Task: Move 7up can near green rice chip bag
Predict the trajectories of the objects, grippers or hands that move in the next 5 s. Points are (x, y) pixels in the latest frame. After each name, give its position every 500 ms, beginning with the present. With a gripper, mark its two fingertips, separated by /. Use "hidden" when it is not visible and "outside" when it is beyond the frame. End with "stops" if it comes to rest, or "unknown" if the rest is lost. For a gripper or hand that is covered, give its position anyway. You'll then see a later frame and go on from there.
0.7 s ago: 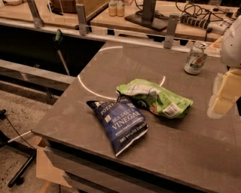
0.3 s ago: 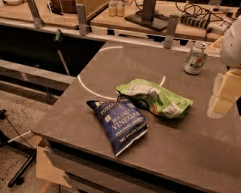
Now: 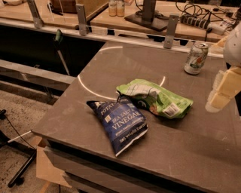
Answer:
7up can: (196, 58) (196, 58) (196, 58) (196, 58) (196, 58) (196, 58) (196, 58) (198, 56) (198, 57) (194, 62) (192, 68)
robot gripper: (211, 109)/(211, 49) (229, 97)/(233, 47) (231, 92)/(239, 50) (223, 88)/(239, 53) (209, 76)/(227, 49) (196, 72)/(209, 51) (188, 68)/(197, 53) (186, 64)/(191, 54) (188, 64)/(191, 55) (186, 70)/(188, 59) (184, 76)/(186, 64)

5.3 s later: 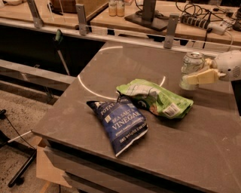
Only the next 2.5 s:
7up can: (192, 71) (191, 75) (191, 77) (191, 79) (191, 83) (191, 83)
robot gripper: (185, 80)/(186, 66) (184, 84)/(185, 71) (183, 87)/(185, 73) (184, 92)/(187, 73) (189, 104)/(194, 72) (218, 96)/(223, 55)

